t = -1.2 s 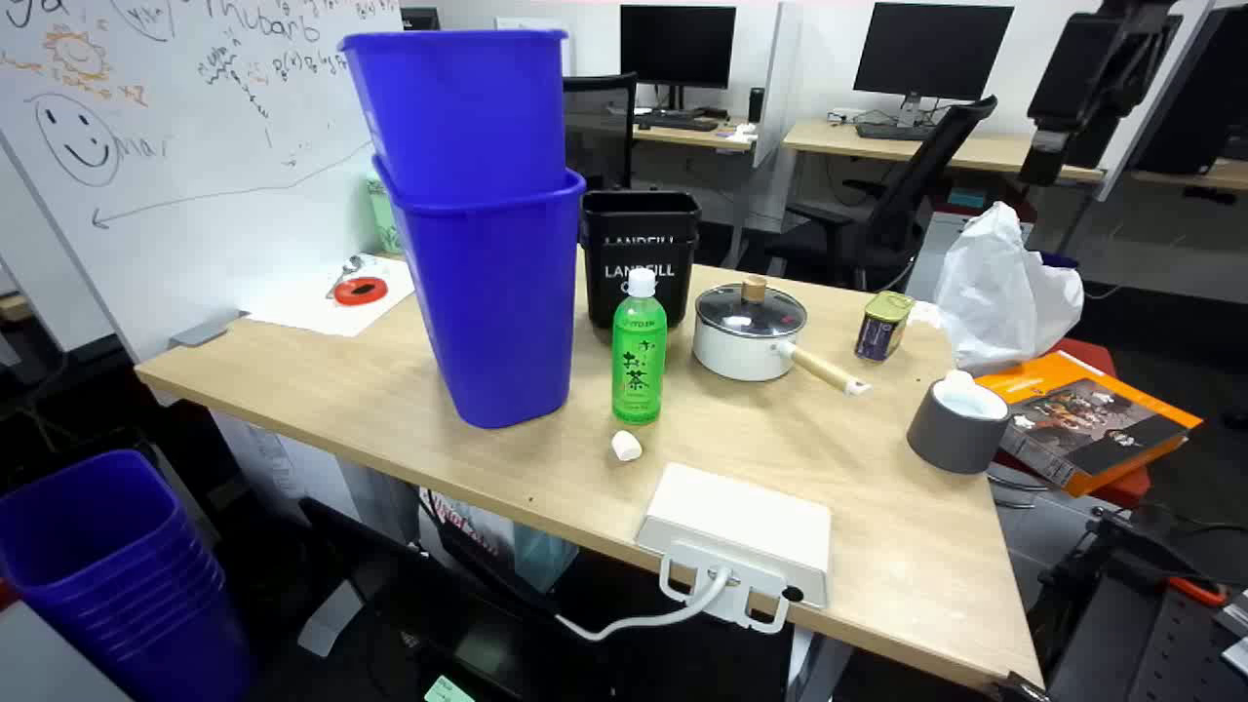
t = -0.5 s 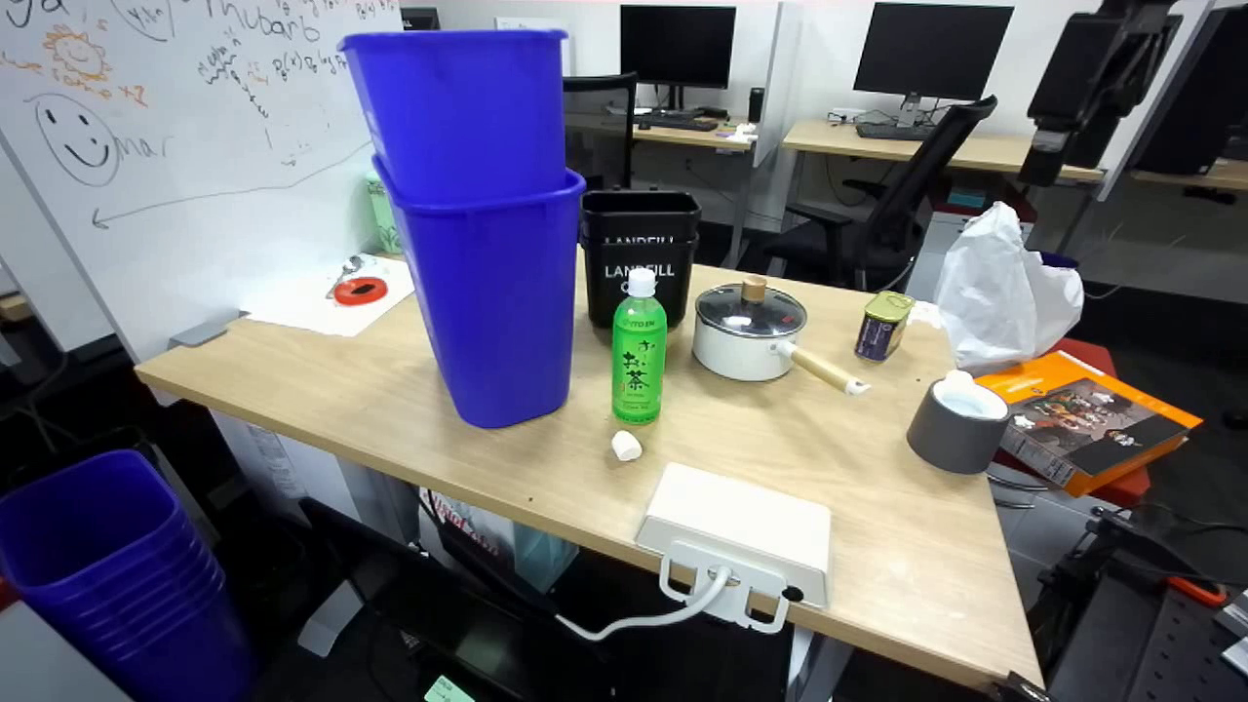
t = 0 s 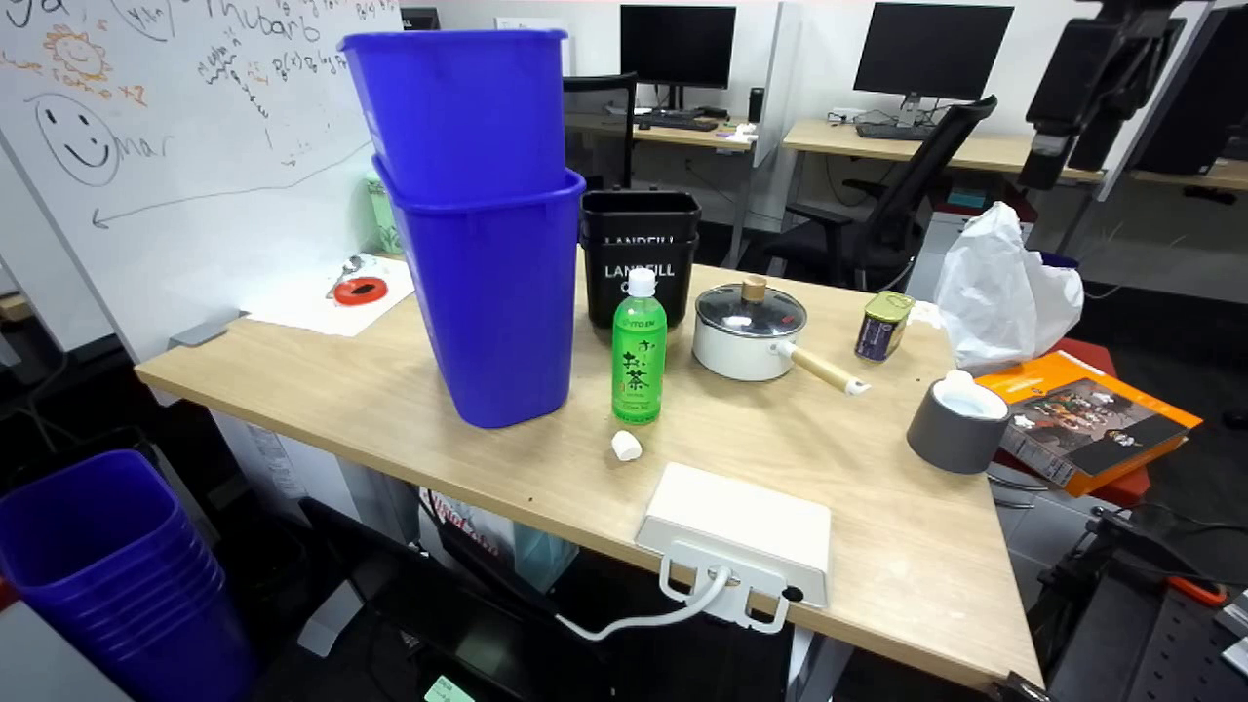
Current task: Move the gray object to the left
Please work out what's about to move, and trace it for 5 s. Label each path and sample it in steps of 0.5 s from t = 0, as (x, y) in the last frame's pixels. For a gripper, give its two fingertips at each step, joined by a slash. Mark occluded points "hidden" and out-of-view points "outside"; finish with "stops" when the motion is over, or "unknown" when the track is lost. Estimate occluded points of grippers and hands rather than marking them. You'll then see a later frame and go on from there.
gripper: (1077, 167)/(1034, 185) (1101, 238)/(1033, 258) (1105, 281)/(1031, 300) (1089, 282)/(1016, 302) (1041, 320)/(966, 339) (1023, 366)/(944, 376) (997, 407)/(923, 414) (979, 408)/(909, 417) (971, 418)/(912, 428) (952, 424)/(928, 428) (946, 426)/(934, 429)

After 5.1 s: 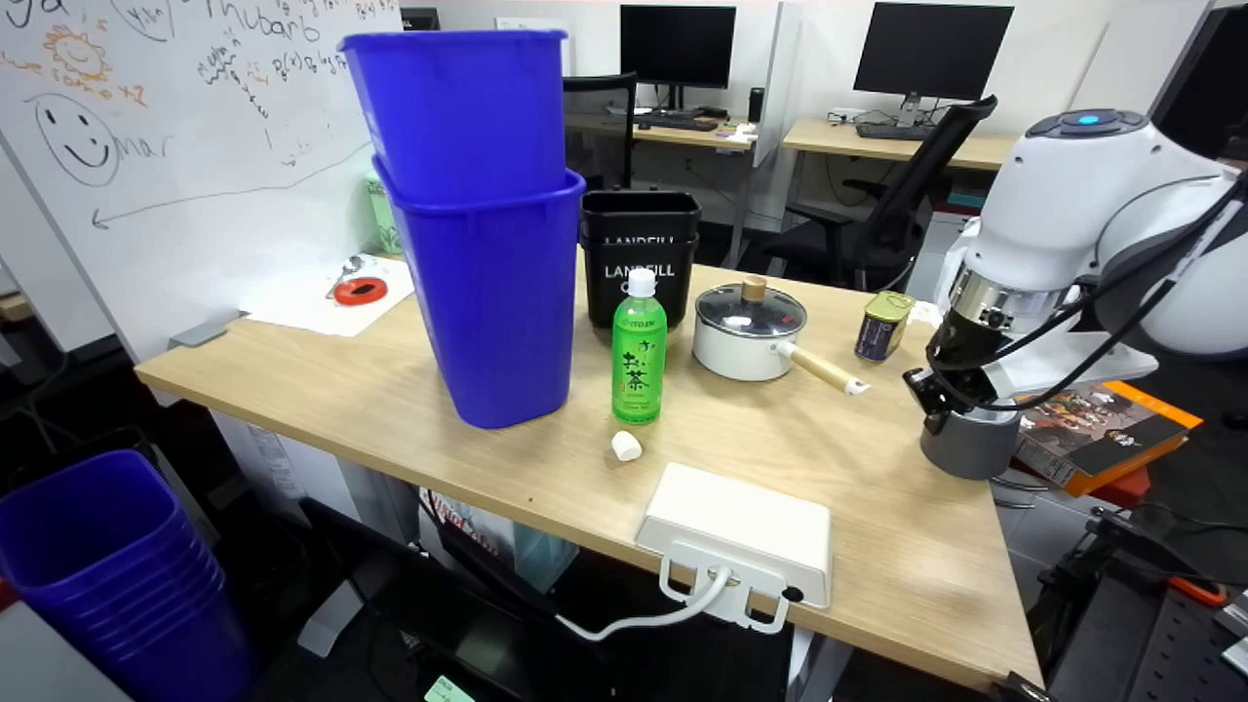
gray cup with white interior: (971, 429) (954, 410) (938, 392) (919, 375) (864, 383) (809, 392) (779, 417) (759, 430) stops
gripper: (943, 427)/(931, 429) (894, 421)/(881, 422) (901, 354)/(888, 354) (893, 362)/(880, 363) (888, 362)/(875, 362) (803, 385)/(794, 387) (767, 409)/(761, 412) (746, 429)/(742, 433) (748, 429)/(737, 444) (744, 390)/(729, 419) (754, 367)/(737, 395)

